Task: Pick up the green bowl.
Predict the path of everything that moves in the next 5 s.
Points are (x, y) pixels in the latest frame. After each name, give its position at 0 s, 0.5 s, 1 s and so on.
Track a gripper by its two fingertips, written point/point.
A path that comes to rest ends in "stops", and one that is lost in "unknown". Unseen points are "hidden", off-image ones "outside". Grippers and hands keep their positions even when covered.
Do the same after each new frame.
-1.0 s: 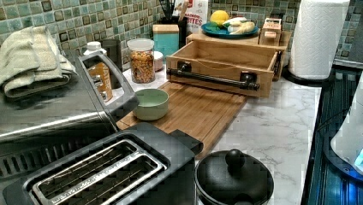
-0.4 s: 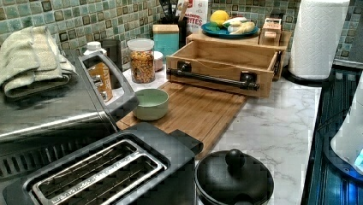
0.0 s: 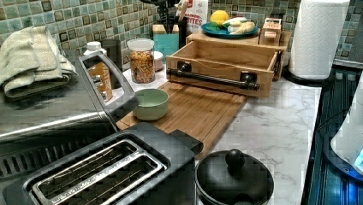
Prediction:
green bowl: (151, 104) (151, 104) (151, 104) (151, 104) (151, 104) (152, 105) (153, 105) (153, 105) (149, 105) (150, 106) (163, 101)
black robot gripper: (167, 33)/(171, 33) (161, 46)/(169, 45) (149, 54)/(166, 53) (137, 63)/(164, 61) (136, 74)/(168, 72) (150, 90)/(183, 91) (164, 106)/(199, 109) (161, 109)/(184, 112) (163, 110)/(168, 115) (165, 108)/(169, 113) (178, 97)/(184, 102)

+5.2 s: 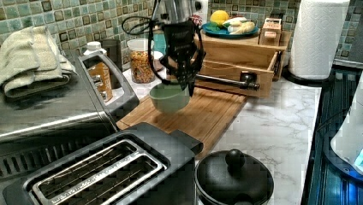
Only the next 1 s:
green bowl: (170, 98) (168, 50) (166, 2)

